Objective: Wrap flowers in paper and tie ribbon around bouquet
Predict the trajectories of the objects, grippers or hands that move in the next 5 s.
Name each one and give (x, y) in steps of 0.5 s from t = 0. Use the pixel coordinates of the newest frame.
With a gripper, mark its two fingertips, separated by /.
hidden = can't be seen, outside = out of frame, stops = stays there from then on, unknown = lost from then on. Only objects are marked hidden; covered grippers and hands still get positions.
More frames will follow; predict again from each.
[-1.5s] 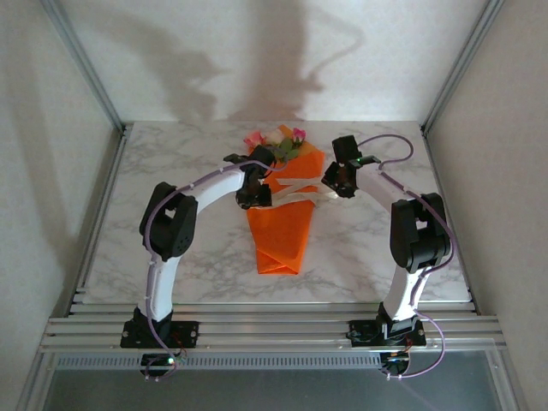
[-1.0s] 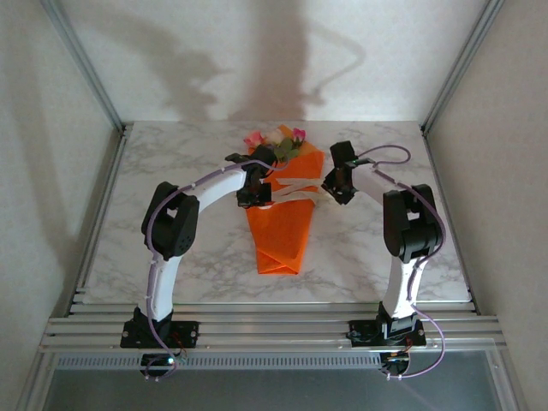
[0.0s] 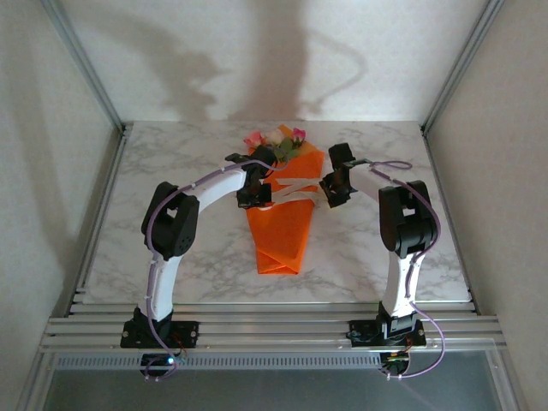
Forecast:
bouquet in orange paper: (283, 198) (274, 197) (266, 196) (263, 196) (263, 197) (263, 197) (265, 196) (266, 201) (273, 202) (278, 202) (280, 203)
cream ribbon: (296, 193) (282, 196) (267, 198) (261, 200) (261, 201) (260, 202) (268, 197) (270, 198) (278, 196) (281, 198) (282, 201)
robot's left gripper: (260, 205)/(260, 205) (252, 198)/(252, 198) (213, 205)/(213, 205) (216, 207)/(216, 207) (218, 208)/(218, 208) (219, 208)/(219, 208) (207, 207)/(207, 207) (202, 198)/(202, 198) (194, 185)/(194, 185) (188, 188)/(188, 188) (181, 195)/(181, 195)
robot's right gripper: (325, 192)/(329, 202) (331, 195)/(331, 195) (340, 189)/(340, 189) (309, 188)/(314, 199) (293, 198)/(298, 207) (296, 204)/(296, 204) (319, 196)/(319, 196) (340, 201)/(340, 201) (356, 198)/(356, 198) (370, 195)/(370, 195) (376, 201)/(376, 201)

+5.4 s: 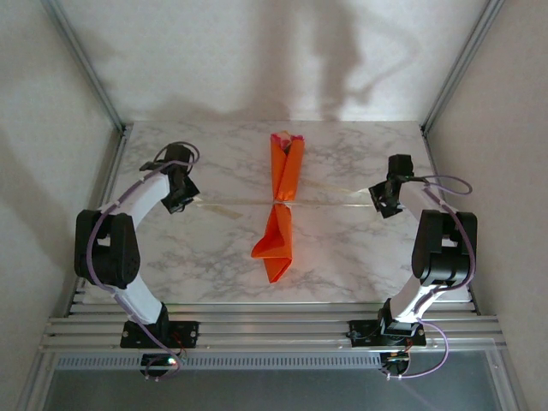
bouquet in orange paper: (281, 205) (281, 205) (281, 206) (283, 207) (283, 207) (282, 207) (282, 205) (281, 203) (287, 207) (291, 211) (291, 211)
cream ribbon: (283, 203) (283, 204) (283, 205) (286, 206) (286, 206) (286, 206) (285, 206) (284, 206) (289, 208) stops
robot's left gripper: (184, 202)/(184, 202) (181, 209)/(181, 209) (182, 207)/(182, 207) (192, 215)/(201, 203) (255, 219)/(258, 201) (258, 212)/(258, 211) (249, 197)/(249, 197) (245, 204)/(245, 204) (247, 206)/(247, 206) (222, 206)/(227, 189) (221, 228)/(230, 216)
robot's right gripper: (377, 204)/(377, 204) (378, 207)/(378, 207) (379, 207)/(379, 207) (371, 206)/(374, 216) (314, 202)/(319, 217) (310, 205)/(311, 210) (314, 200)/(314, 200) (319, 204)/(319, 204) (326, 204)/(326, 204) (337, 200)/(344, 211) (341, 200)/(349, 210)

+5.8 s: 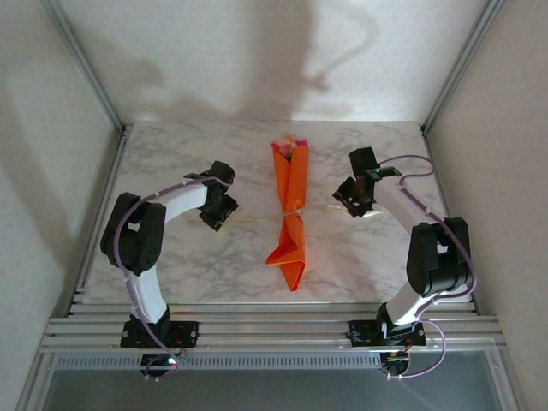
robot's left gripper: (221, 225)/(231, 213) (225, 226)/(228, 222) (225, 223)/(231, 212) (226, 227)/(228, 215) (225, 222)/(225, 211) (229, 217)/(229, 216) (228, 212)/(228, 212) (239, 196)/(239, 196) (240, 197)/(240, 197) (240, 197)/(240, 197) (237, 212)/(243, 194)
robot's right gripper: (339, 200)/(347, 209) (339, 204)/(347, 213) (339, 203)/(348, 211) (338, 203)/(346, 212) (338, 203)/(346, 212) (338, 203)/(346, 212) (338, 203)/(346, 211) (273, 187)/(284, 190) (252, 207)/(263, 205) (257, 208)/(259, 207) (262, 203)/(262, 203)

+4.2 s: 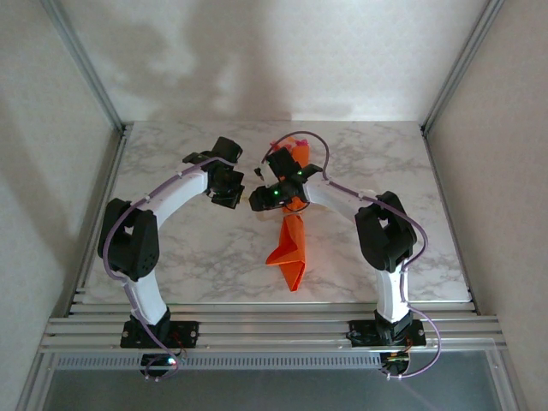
cream ribbon: (298, 207) (299, 207) (301, 207) (301, 207) (301, 207) (313, 202) (317, 202) (320, 203) stops
robot's left gripper: (240, 198)/(240, 198) (239, 202)/(242, 194) (245, 213)/(250, 195) (253, 216)/(255, 200) (247, 207)/(247, 207) (277, 181)/(277, 181) (295, 188)/(295, 188) (312, 201)/(312, 201) (312, 198)/(312, 198) stops
robot's right gripper: (253, 206)/(262, 204) (258, 206)/(258, 206) (262, 203)/(262, 203) (264, 206)/(264, 206) (265, 208)/(265, 208) (280, 185)/(289, 184) (311, 185)/(318, 187) (349, 188)/(357, 192) (379, 187)/(389, 194) (352, 178)/(359, 188) (332, 180)/(336, 191)

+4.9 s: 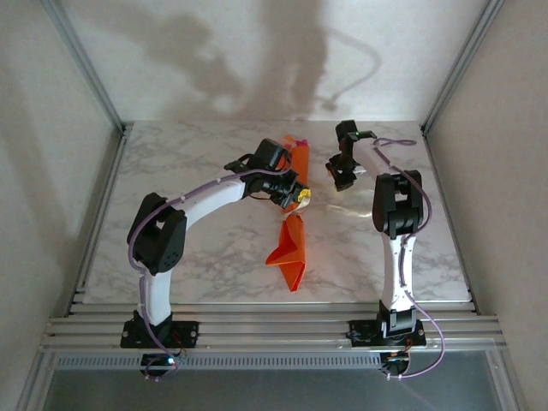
cream ribbon: (322, 204) (322, 204) (326, 198) (311, 193) (303, 193) (302, 191) (299, 189) (295, 187) stops
robot's left gripper: (309, 196)/(309, 196) (308, 196)/(308, 196) (308, 196)/(308, 196) (307, 195)/(307, 195) (298, 202)/(298, 202) (299, 204)/(299, 204) (293, 186)/(293, 186) (287, 181)/(287, 181) (284, 177)/(284, 177) (283, 174)/(283, 174) (284, 173)/(284, 173)
robot's right gripper: (332, 176)/(337, 187) (334, 184)/(337, 193) (345, 185)/(345, 185) (297, 138)/(297, 138) (252, 167)/(253, 167) (263, 163)/(272, 170) (303, 184)/(310, 186) (248, 216)/(258, 215) (247, 211)/(256, 211) (245, 210)/(256, 210) (245, 214)/(255, 214)

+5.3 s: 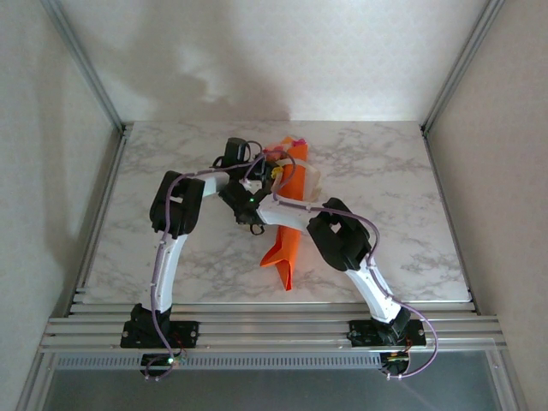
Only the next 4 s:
cream ribbon: (291, 186) (290, 186) (288, 187) (284, 192) (289, 200) (295, 205) (302, 210) (304, 213) (307, 217)
robot's left gripper: (284, 172)/(284, 172) (282, 172)/(282, 172) (282, 172)/(282, 172) (283, 172)/(283, 172) (284, 171)/(284, 171) (285, 177)/(285, 177) (283, 180)/(283, 180) (281, 191)/(281, 191) (279, 191)/(279, 191)
robot's right gripper: (249, 213)/(254, 213) (255, 214)/(255, 214) (252, 212)/(252, 212) (278, 219)/(278, 219) (325, 234)/(325, 234) (349, 242)/(349, 242) (383, 259)/(383, 259) (403, 268)/(403, 268) (406, 273)/(406, 273)

